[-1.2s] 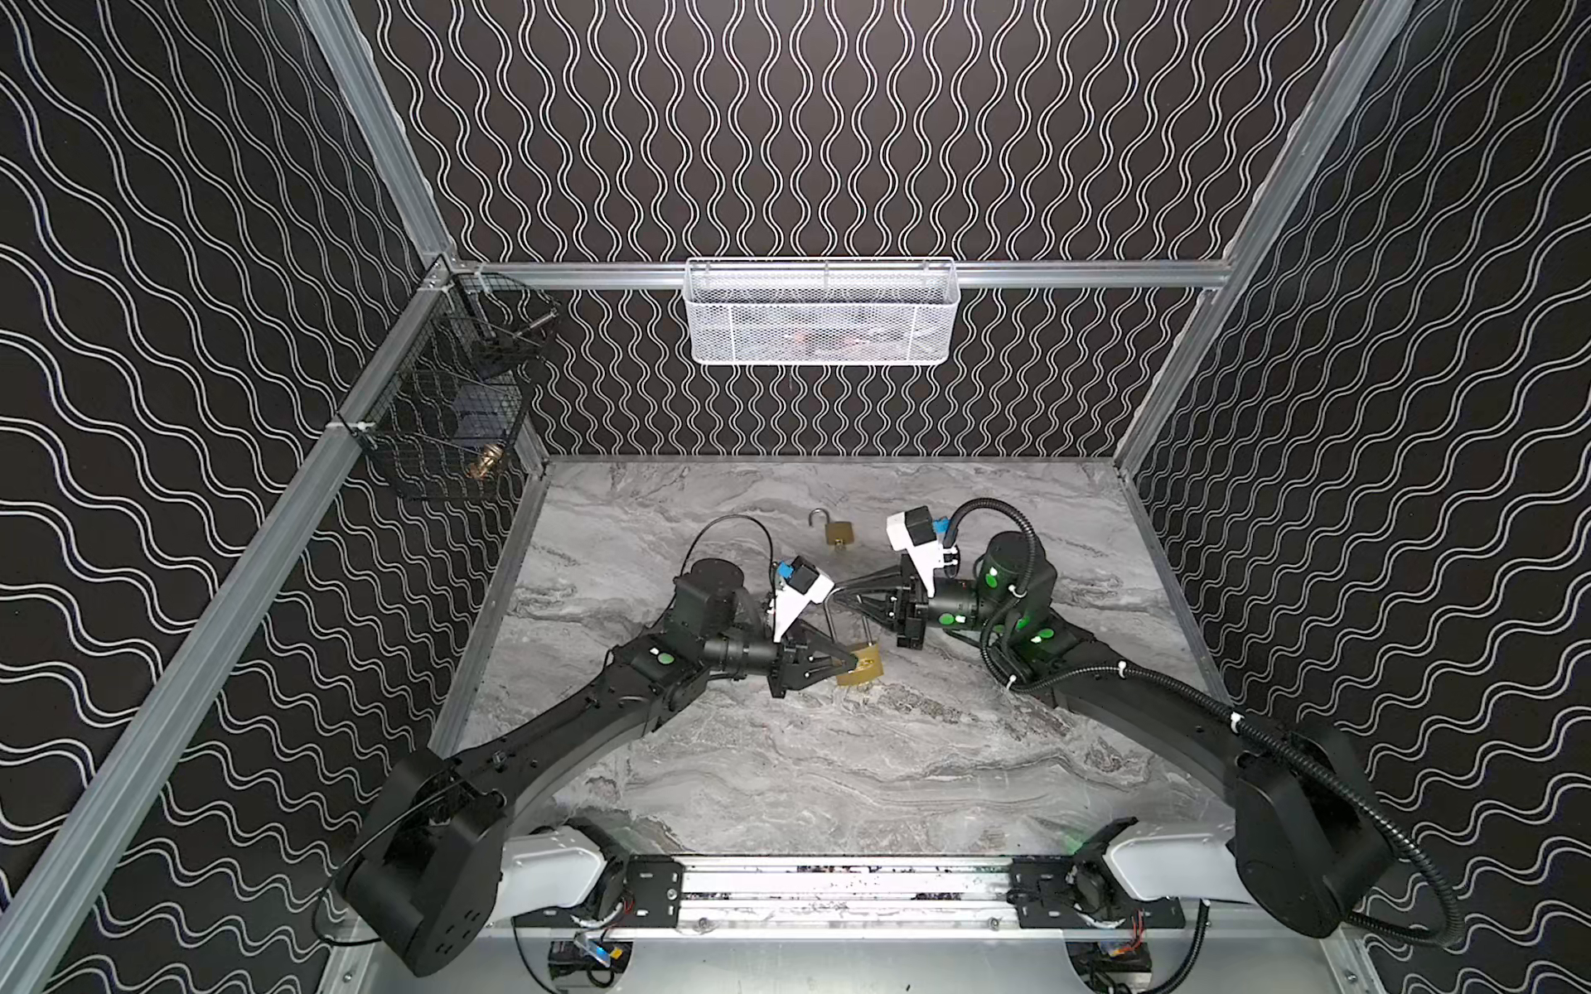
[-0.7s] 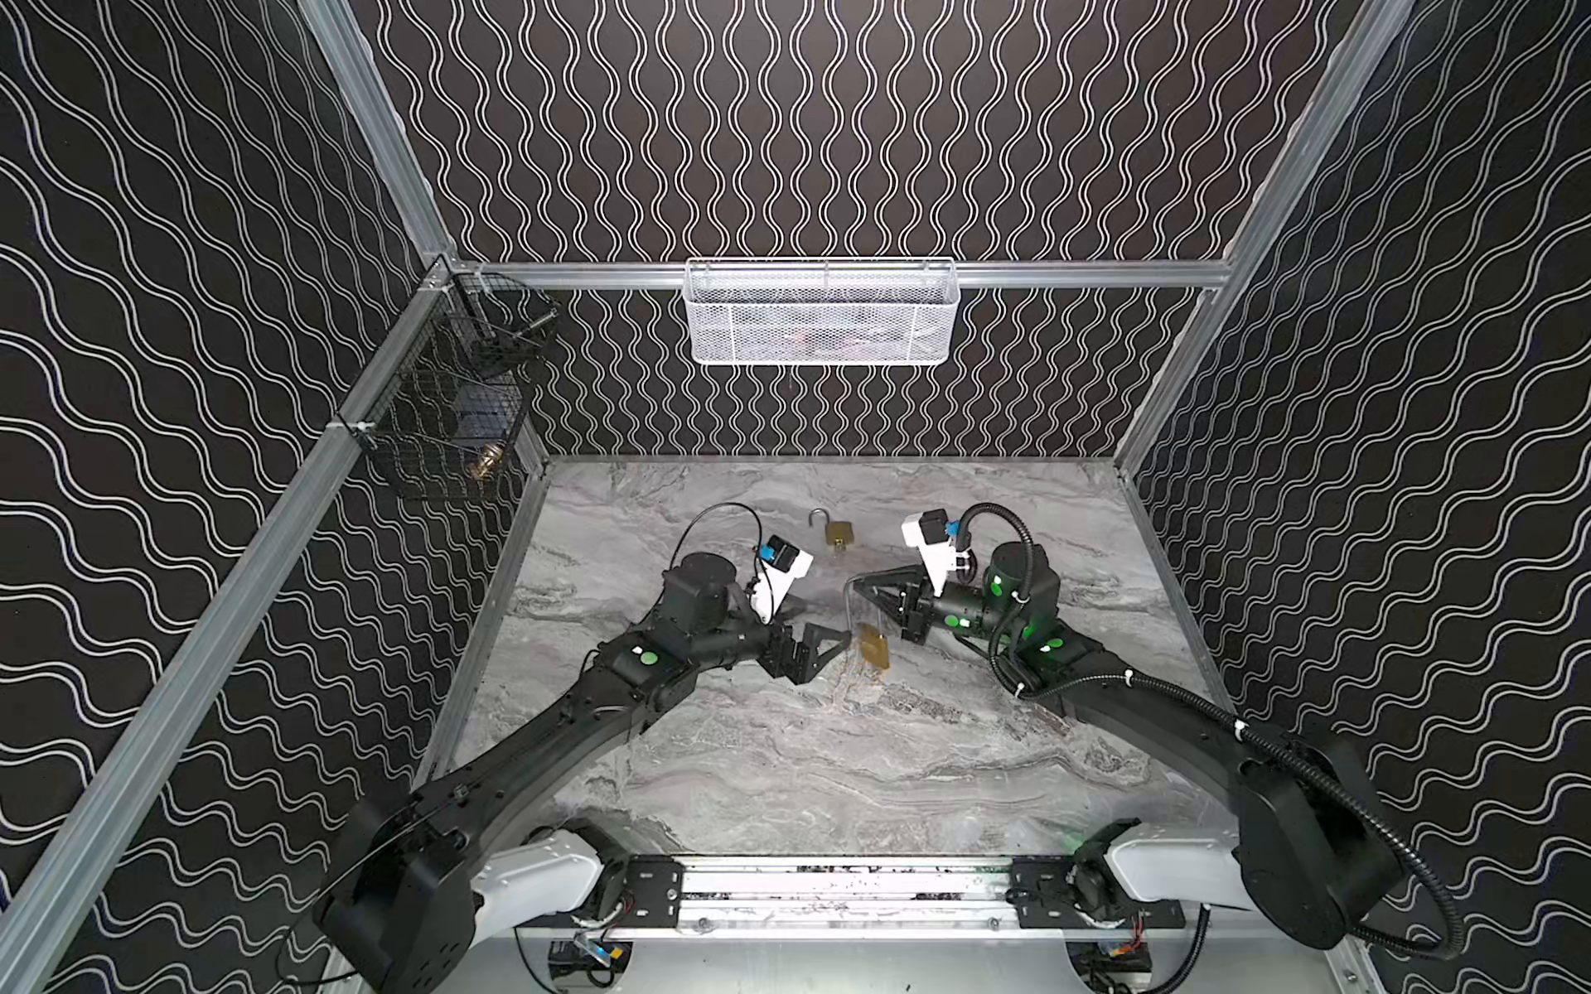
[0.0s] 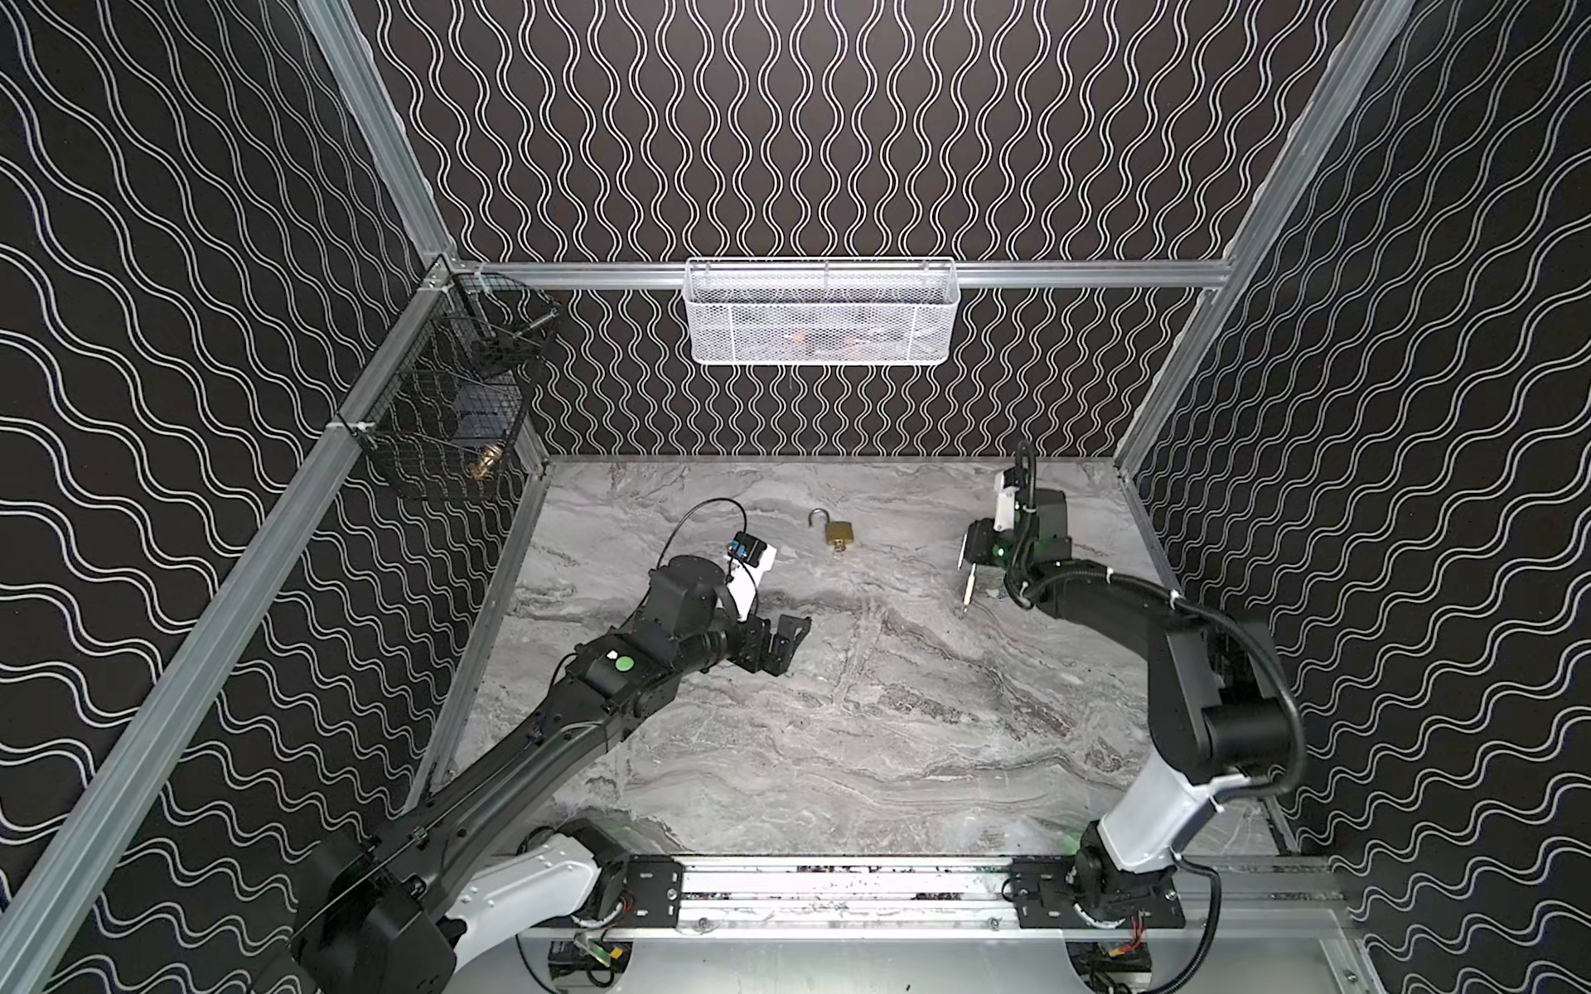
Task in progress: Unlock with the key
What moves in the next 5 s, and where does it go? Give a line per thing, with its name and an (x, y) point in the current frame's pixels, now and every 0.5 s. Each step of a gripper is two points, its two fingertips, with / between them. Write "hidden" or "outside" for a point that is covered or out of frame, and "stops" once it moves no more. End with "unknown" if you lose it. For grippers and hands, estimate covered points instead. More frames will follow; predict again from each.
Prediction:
larger brass padlock with key: (967, 581) (949, 547) (927, 537) stops
robot's left gripper: (753, 599)/(808, 625) (739, 602)/(795, 632) (732, 603)/(788, 634) (732, 606)/(789, 636) (731, 591)/(789, 622) (709, 606)/(770, 628) (622, 633)/(687, 634) (627, 617)/(687, 620) (638, 600)/(700, 607) (619, 603)/(679, 608) (600, 591)/(660, 589)
robot's right gripper: (971, 524)/(973, 524) (938, 493)/(940, 493) (915, 487)/(916, 488) (904, 484)/(906, 484) (897, 476)/(920, 483) (932, 478)/(975, 483) (1085, 589)/(1151, 614) (1067, 618)/(1131, 636) (1035, 579)/(1096, 583) stops

